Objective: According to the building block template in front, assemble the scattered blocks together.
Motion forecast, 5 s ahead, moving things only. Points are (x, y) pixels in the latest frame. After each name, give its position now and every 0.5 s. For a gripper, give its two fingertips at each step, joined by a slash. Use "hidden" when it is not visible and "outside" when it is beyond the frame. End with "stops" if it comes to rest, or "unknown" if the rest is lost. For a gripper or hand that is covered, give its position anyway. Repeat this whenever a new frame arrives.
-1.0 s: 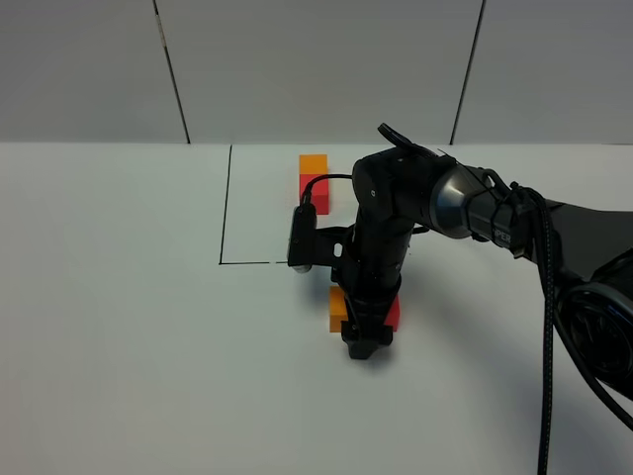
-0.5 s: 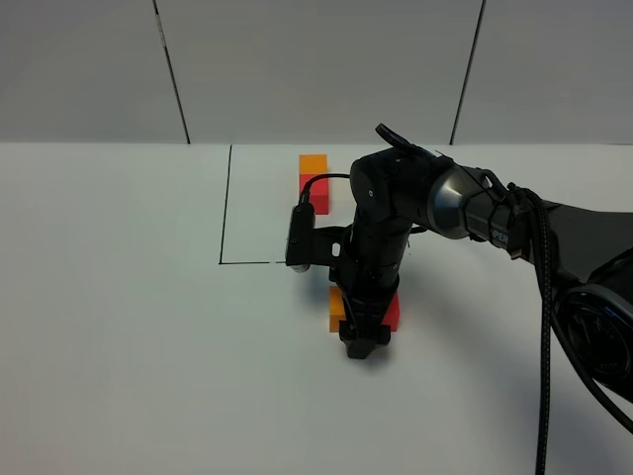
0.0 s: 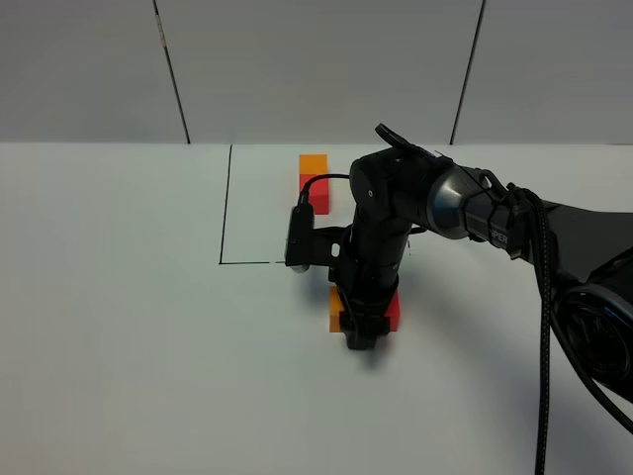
orange block: (346, 309) (349, 321) (373, 282) hidden hidden hidden hidden hidden hidden (329, 304) (329, 304)
red block: (381, 309) (382, 330) (384, 305) (349, 314) (330, 328) (339, 334) (337, 335) stops
black robot gripper: (360, 347)/(364, 291) (355, 343)/(371, 311) (358, 304)/(396, 292) (327, 308)/(369, 306) (309, 321)/(351, 322) (318, 329)/(359, 327) (315, 331)/(357, 327) (300, 331)/(362, 327) (289, 308)/(378, 302) (307, 256)/(400, 249) (567, 160)/(631, 155)

